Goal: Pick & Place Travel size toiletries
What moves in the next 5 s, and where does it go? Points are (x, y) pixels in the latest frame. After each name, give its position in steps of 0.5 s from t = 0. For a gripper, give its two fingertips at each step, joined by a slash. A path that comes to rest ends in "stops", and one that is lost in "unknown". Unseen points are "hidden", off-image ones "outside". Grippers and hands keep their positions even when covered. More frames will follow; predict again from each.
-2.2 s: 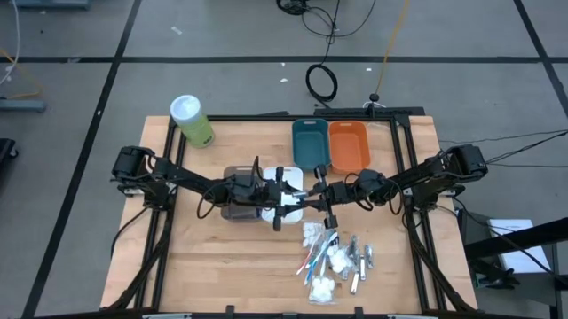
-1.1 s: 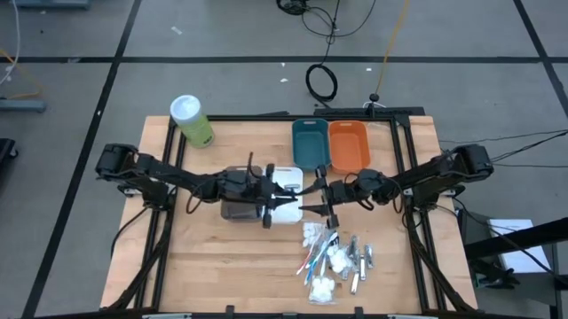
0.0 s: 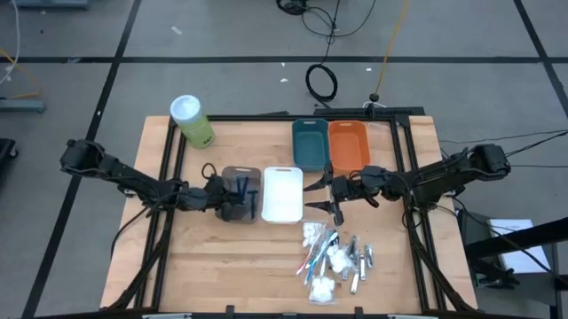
bag of cotton balls: (340, 259) (340, 259) (340, 259) (340, 259) (340, 259) (340, 259) hidden hidden (344, 237) (345, 234) (346, 228)
robot's left gripper: (244, 196)/(246, 198) (245, 197)/(246, 199) (245, 195)/(249, 202) (245, 197)/(247, 208) (228, 193)/(232, 202) (237, 193)/(239, 203) (238, 180)/(241, 190) (240, 172)/(244, 181) (240, 167)/(244, 177) stops
robot's right gripper: (304, 203)/(302, 190) (304, 203)/(302, 190) (304, 203)/(302, 190) (304, 203)/(302, 190) (309, 225)/(306, 213) (326, 265)/(324, 255) (321, 293)/(322, 287) (338, 263)/(340, 261) (346, 228)/(346, 228) (324, 249)/(326, 245) (340, 244)/(344, 239)

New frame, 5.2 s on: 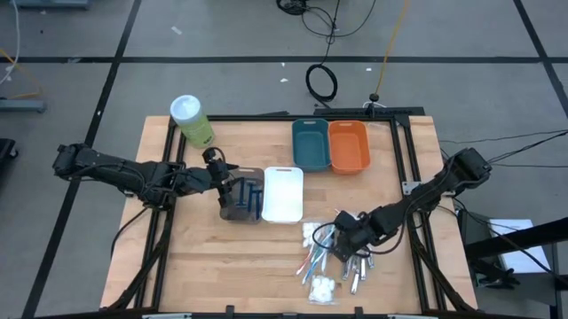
dark blue razor: (330, 248) (330, 248) (329, 246) (330, 234) (323, 221) (302, 205) (290, 213) stops
robot's left gripper: (240, 166)/(244, 176) (240, 167)/(244, 176) (240, 167)/(244, 176) (240, 167)/(244, 176) (240, 167)/(244, 176) (255, 175)/(257, 185) (283, 204)/(281, 215) (290, 207)/(287, 218) (292, 202)/(290, 214) stops
robot's right gripper: (340, 243)/(344, 238) (337, 240)/(341, 235) (339, 237)/(340, 236) (338, 237)/(339, 236) (330, 223)/(330, 222) (302, 207)/(302, 205) (288, 212)/(289, 210) stops

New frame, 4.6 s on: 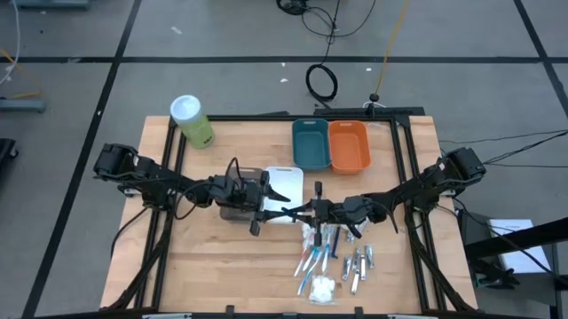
dark blue razor: (290, 213) (290, 213) (290, 213) (290, 212) (290, 212) (290, 212) (289, 210) (282, 202) (245, 187) (240, 194) (239, 199)
robot's left gripper: (292, 202)/(290, 213) (291, 206)/(290, 213) (291, 209)/(290, 210) (292, 204)/(290, 215) (293, 204)/(291, 217) (294, 201)/(293, 211) (293, 208)/(293, 209) (284, 198)/(284, 198) (246, 180)/(246, 180) (242, 187)/(242, 188) (242, 191)/(245, 197)
robot's right gripper: (288, 214)/(288, 212) (288, 214)/(288, 212) (288, 214)/(288, 212) (288, 214)/(288, 212) (288, 213)/(288, 211) (288, 213)/(288, 211) (288, 213)/(288, 210) (291, 221)/(292, 207) (297, 222)/(297, 210) stops

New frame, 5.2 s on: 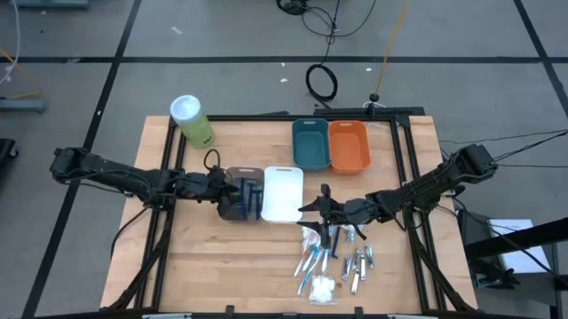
light blue and white toothbrush: (327, 250) (327, 250) (327, 250) (327, 250) (327, 247) (332, 229) stops
robot's left gripper: (241, 190)/(245, 198) (244, 183)/(247, 193) (250, 179)/(251, 192) stops
robot's right gripper: (297, 222)/(297, 211) (297, 223)/(297, 211) (299, 239)/(297, 228) (319, 260)/(322, 250) (332, 267)/(336, 262) (342, 247)/(345, 243) (317, 249)/(318, 245) (316, 250)/(317, 247) (341, 250)/(341, 249) (333, 243)/(339, 238) (333, 242)/(339, 237)

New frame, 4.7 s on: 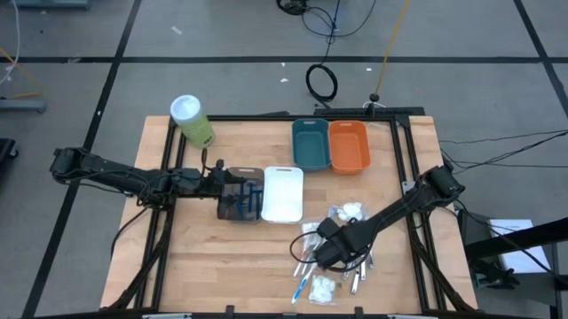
dark blue razor: hidden hidden hidden (320, 215) (308, 212) (292, 207) (293, 207) (293, 207) (279, 199) (254, 186) (249, 191)
robot's left gripper: (248, 182)/(249, 195) (248, 182)/(249, 195) (248, 182)/(249, 195) (248, 182)/(249, 195) (257, 183)/(257, 197) (282, 196)/(279, 212) (302, 200)/(300, 217) (302, 203)/(301, 211) (295, 197)/(295, 197) (258, 183)/(258, 183) (250, 185)/(251, 188)
robot's right gripper: (331, 244)/(338, 237) (334, 241)/(340, 236) (338, 242)/(339, 241) (335, 232)/(336, 231) (301, 205)/(302, 204) (291, 204)/(291, 202) (291, 205)/(291, 204) (291, 207)/(291, 206) (291, 210)/(292, 204) stops

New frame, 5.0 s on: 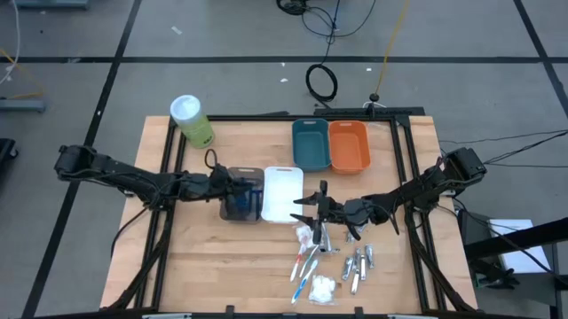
bag of cotton balls: hidden hidden hidden (350, 212) (350, 212) (345, 212) (319, 203) (298, 198) (288, 197) (283, 196) (281, 200)
robot's left gripper: (250, 185)/(251, 188) (251, 189)/(253, 196) (251, 173)/(252, 188) (246, 163)/(251, 178) (246, 165)/(250, 179) (246, 165)/(250, 180) (247, 168)/(251, 183) (247, 168)/(251, 183) (253, 177)/(254, 192) (261, 180)/(262, 195) (261, 180)/(262, 195)
robot's right gripper: (290, 214)/(292, 202) (291, 214)/(293, 203) (315, 204)/(319, 194) (349, 216)/(354, 210) (353, 219)/(357, 215) (350, 218)/(351, 218) (319, 210)/(319, 210) (300, 204)/(300, 204) (293, 202)/(293, 202) (289, 203)/(291, 195) (290, 211)/(291, 198)

